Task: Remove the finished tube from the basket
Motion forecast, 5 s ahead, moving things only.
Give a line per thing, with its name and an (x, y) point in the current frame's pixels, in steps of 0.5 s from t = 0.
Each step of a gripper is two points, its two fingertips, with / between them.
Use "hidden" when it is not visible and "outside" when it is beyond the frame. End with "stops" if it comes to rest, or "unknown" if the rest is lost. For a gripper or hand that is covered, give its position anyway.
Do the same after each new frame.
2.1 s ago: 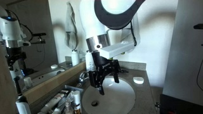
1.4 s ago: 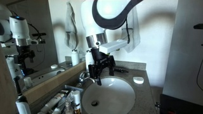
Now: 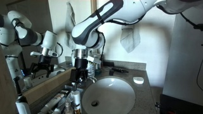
flattened toothpaste tube with white cap: (63, 103) (63, 103) (63, 103) (63, 103) (63, 103) (63, 103) (63, 103) (62, 104) (62, 105) (59, 102) (57, 98)
gripper: (83, 86)/(75, 89) (79, 89)/(70, 92) (74, 90)/(65, 93) (73, 93)/(64, 97) (70, 89)/(61, 96) (71, 91)/(63, 97) (73, 92)/(64, 98) (74, 95)/(68, 100) (72, 96)/(71, 97) (70, 94)/(70, 94) (70, 87)/(70, 87)

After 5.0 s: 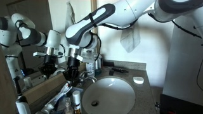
flattened toothpaste tube with white cap: (57, 98) (63, 91) (67, 85) (71, 80) (85, 80) (111, 99) (121, 110) hidden hidden hidden hidden
gripper: (70, 87)/(70, 87) (74, 81)/(74, 81) (76, 74)/(76, 74) (79, 67)/(79, 67) (99, 69)/(99, 69) (119, 84)/(119, 84) (124, 101)/(124, 101) (125, 105)/(123, 102) (122, 102)/(118, 94) (119, 80)/(115, 71) (113, 54)/(110, 44)

